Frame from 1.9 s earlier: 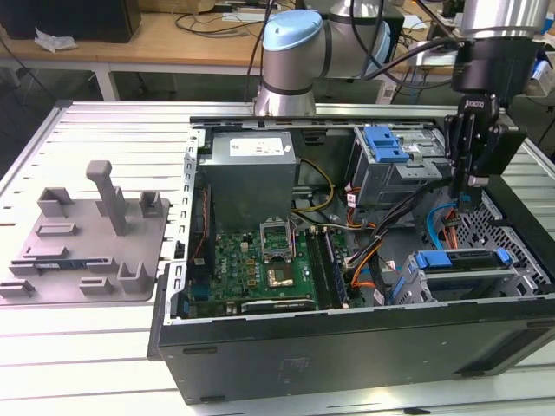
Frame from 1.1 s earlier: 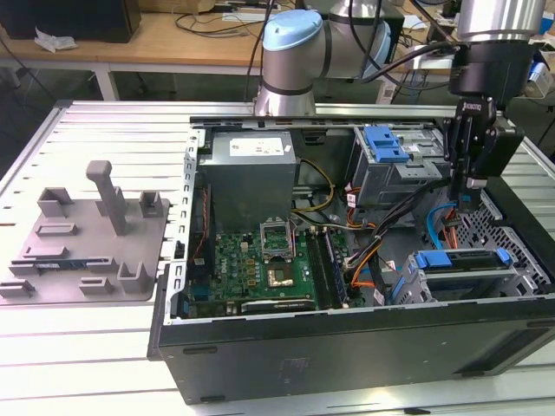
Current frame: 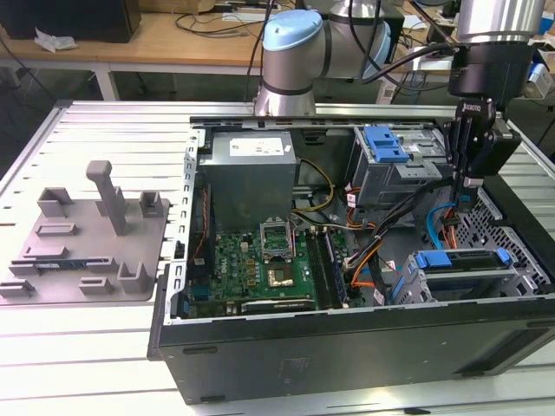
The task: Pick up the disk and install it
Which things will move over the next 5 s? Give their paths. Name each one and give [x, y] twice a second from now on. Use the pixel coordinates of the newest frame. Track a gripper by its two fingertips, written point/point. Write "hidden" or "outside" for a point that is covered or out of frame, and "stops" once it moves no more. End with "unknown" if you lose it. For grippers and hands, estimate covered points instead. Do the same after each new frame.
multicolored SATA power cable: [450, 227] [450, 227] [451, 227] [452, 227] [454, 227] [455, 228] [456, 228] [458, 229] [460, 229] stops
gripper: [463, 201]/[468, 204] [464, 202]/[466, 203] [466, 206]/[469, 208] [470, 209]/[472, 211] [472, 212]/[475, 214] [475, 215]/[478, 218] [477, 215]/[479, 218] [481, 221]/[483, 225] [485, 227]/[488, 230] [486, 222]/[489, 225] [488, 223]/[491, 227]

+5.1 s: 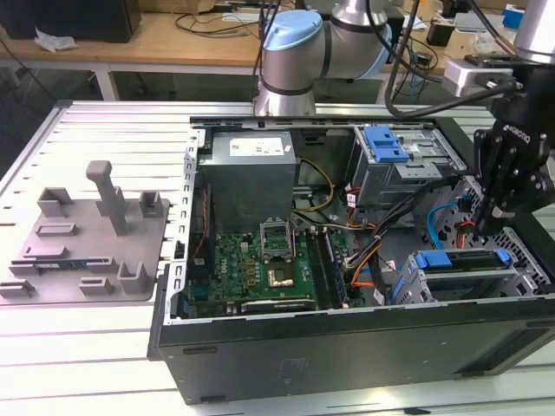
gripper: [488, 224]/[491, 228] [490, 229]/[493, 233] [491, 231]/[494, 236] [490, 230]/[492, 235] [490, 231]/[493, 236] [490, 232]/[493, 236] [490, 232]/[493, 237] [492, 234]/[495, 239] stops

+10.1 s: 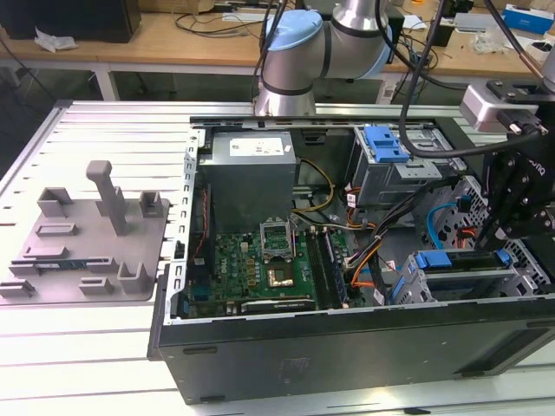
gripper: [490, 240]/[492, 244] [489, 241]/[492, 245] [488, 242]/[491, 247] [487, 243]/[490, 248] [486, 246]/[488, 250] [484, 248]/[487, 252] [485, 240]/[492, 252] [495, 225]/[504, 239] stops

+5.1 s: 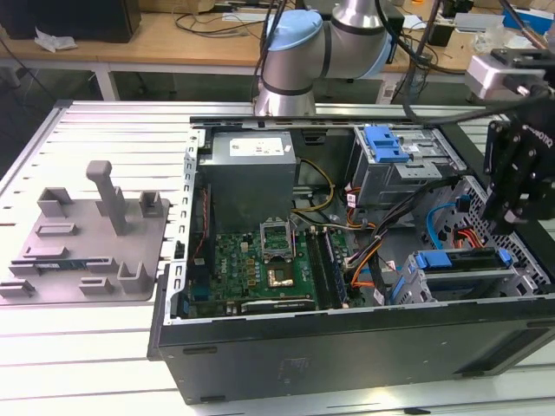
gripper: [493, 220]/[502, 233] [500, 201]/[510, 213] [491, 185]/[502, 195] [479, 179]/[489, 188] [472, 183]/[482, 191] [467, 187]/[477, 196] [464, 192]/[474, 200] [461, 195]/[471, 203] [463, 197]/[473, 205] stops

